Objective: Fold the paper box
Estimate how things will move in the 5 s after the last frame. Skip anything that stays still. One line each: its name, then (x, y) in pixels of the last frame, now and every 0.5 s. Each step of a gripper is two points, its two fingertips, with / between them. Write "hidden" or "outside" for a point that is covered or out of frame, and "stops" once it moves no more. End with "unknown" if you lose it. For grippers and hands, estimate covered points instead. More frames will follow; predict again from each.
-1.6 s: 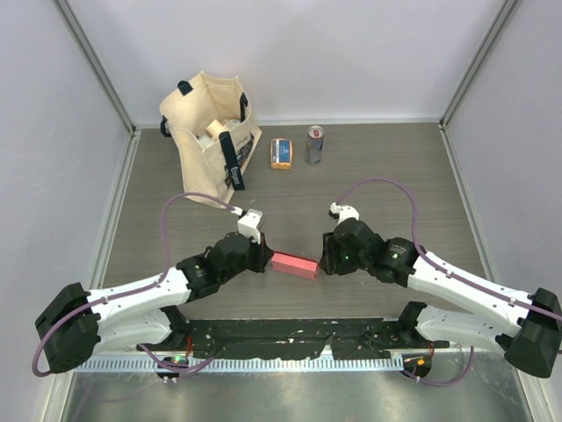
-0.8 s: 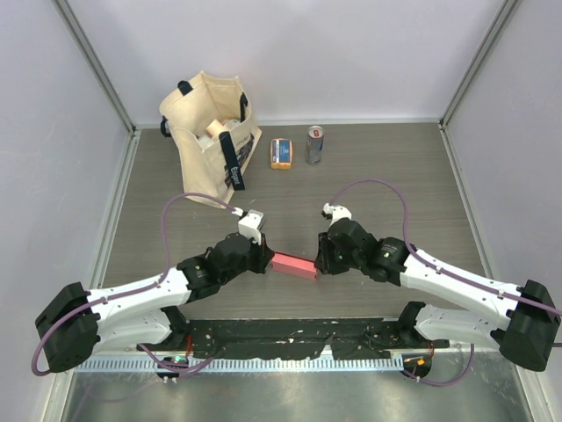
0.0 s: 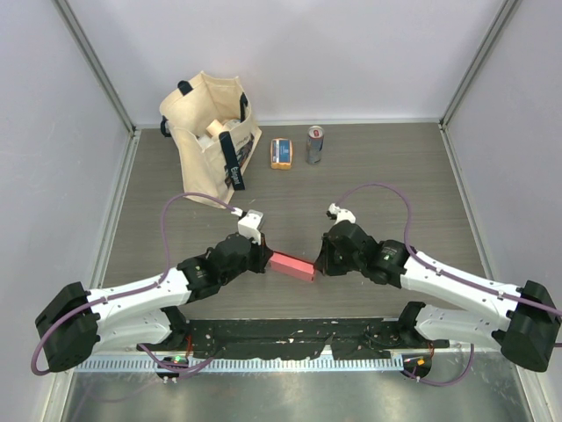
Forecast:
robot's right gripper: (316, 266)/(316, 266) (316, 262)/(317, 262) (315, 262)/(316, 262) (318, 264)/(318, 264) (318, 264)/(319, 264) (315, 266)/(323, 265) (314, 266)/(317, 266) (314, 266)/(314, 266) (321, 268)/(322, 268) (320, 268)/(327, 267) (312, 260)/(329, 274)

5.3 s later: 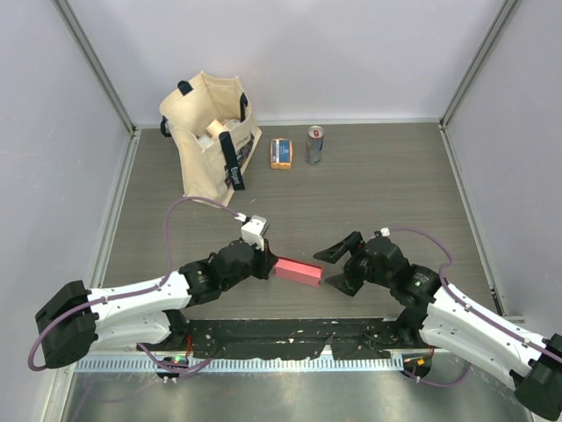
pink paper box: (299, 272) (300, 273) (300, 271) (300, 269) (300, 269) (300, 270) (300, 268) (300, 268) (300, 267) (301, 265) (303, 261)
robot's left gripper: (277, 257)/(277, 257) (278, 261)/(278, 261) (278, 261)/(278, 261) (275, 261)/(280, 264) (263, 262)/(281, 259) (271, 272)/(279, 258) (278, 270)/(282, 258) (274, 268)/(275, 263) (276, 265)/(277, 263) stops
robot's right gripper: (315, 257)/(326, 279) (314, 255)/(320, 280) (315, 262)/(318, 279) (314, 263)/(316, 272) (316, 264)/(318, 274) (316, 263)/(318, 273) (316, 263)/(318, 272) (316, 262)/(321, 275) (313, 264)/(325, 274) (320, 261)/(327, 269) (320, 259)/(321, 260)

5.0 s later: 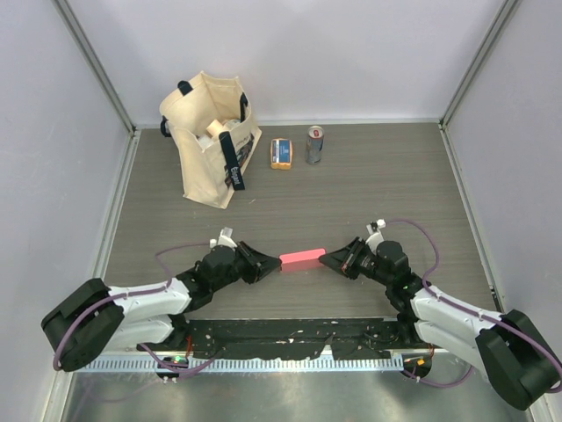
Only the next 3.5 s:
pink paper box: (303, 260) (306, 263) (306, 262) (309, 261) (313, 268) (338, 284) (373, 296) (392, 299)
robot's left gripper: (279, 263)/(279, 261) (277, 266)/(279, 265) (263, 254)/(281, 248) (289, 262)/(297, 258) (289, 261)/(294, 259) (319, 295)/(325, 294) (350, 297)/(354, 296) (381, 299)/(385, 298)
robot's right gripper: (320, 259)/(320, 260) (325, 266)/(325, 267) (326, 260)/(343, 265) (322, 260)/(332, 261) (321, 260)/(330, 263) (350, 292)/(362, 296) (381, 289)/(395, 296) (382, 277)/(394, 287)

